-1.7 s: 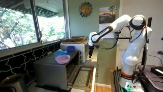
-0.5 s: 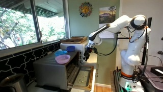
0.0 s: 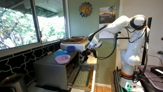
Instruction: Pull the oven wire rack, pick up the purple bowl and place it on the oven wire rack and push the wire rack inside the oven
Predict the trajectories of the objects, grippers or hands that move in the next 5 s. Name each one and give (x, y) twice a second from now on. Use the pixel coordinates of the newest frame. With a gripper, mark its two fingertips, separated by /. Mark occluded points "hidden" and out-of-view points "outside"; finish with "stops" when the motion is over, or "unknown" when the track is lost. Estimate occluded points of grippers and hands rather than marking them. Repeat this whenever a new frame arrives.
gripper: (83, 63)/(81, 59) (82, 63)/(80, 60) (81, 64)/(79, 59) (79, 66)/(77, 61) (77, 67)/(75, 61) (75, 66)/(74, 61) (74, 65)/(74, 62) (74, 65)/(74, 62) (74, 65)/(74, 63) (75, 64)/(75, 63) (76, 64)/(76, 64)

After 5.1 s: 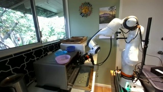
oven wire rack: (66, 68) (68, 68) (69, 68) stops
gripper: (76, 64)/(76, 64) (78, 65)/(78, 64) (80, 65)/(80, 64) (81, 65)/(80, 64) (81, 65)/(81, 64) (82, 64)/(80, 61) (84, 61)/(81, 57) (86, 56)/(83, 54) (85, 53)/(82, 50) (83, 50)/(81, 48) (81, 48)/(78, 48)

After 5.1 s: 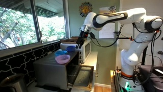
light purple bowl: (63, 59) (63, 59) (63, 59) (63, 59) (68, 57) (75, 55) (83, 52) (83, 55) (82, 58) (80, 60) (78, 60)
gripper: (79, 49)/(77, 49) (75, 51)/(71, 52) (71, 53)/(67, 54) (69, 55)/(66, 56) (67, 56)/(67, 56) (71, 52)/(71, 52) (83, 50)/(83, 50) (89, 53)/(88, 54) (86, 57)/(86, 57) (84, 58)/(84, 58) (82, 59)/(82, 59)

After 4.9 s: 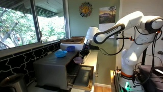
gripper: (83, 58)/(82, 58) (81, 60)/(81, 60) (81, 60)/(79, 60) (84, 58)/(79, 59) (87, 55)/(82, 57) (87, 56)/(84, 58) (87, 57)/(84, 59) (87, 60)/(85, 62) (85, 61)/(84, 64) (84, 62)/(83, 65) (83, 63)/(82, 66)

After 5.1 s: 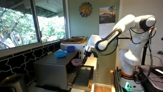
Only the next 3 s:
oven wire rack: (70, 69) (69, 69) (66, 69) stops
light purple bowl: (77, 62) (75, 62) (73, 62) stops
gripper: (83, 63)/(82, 66) (82, 63)/(81, 67) (79, 63)/(78, 67) (78, 64)/(77, 67) (81, 62)/(82, 65) (85, 56)/(86, 58) (87, 49)/(88, 50)

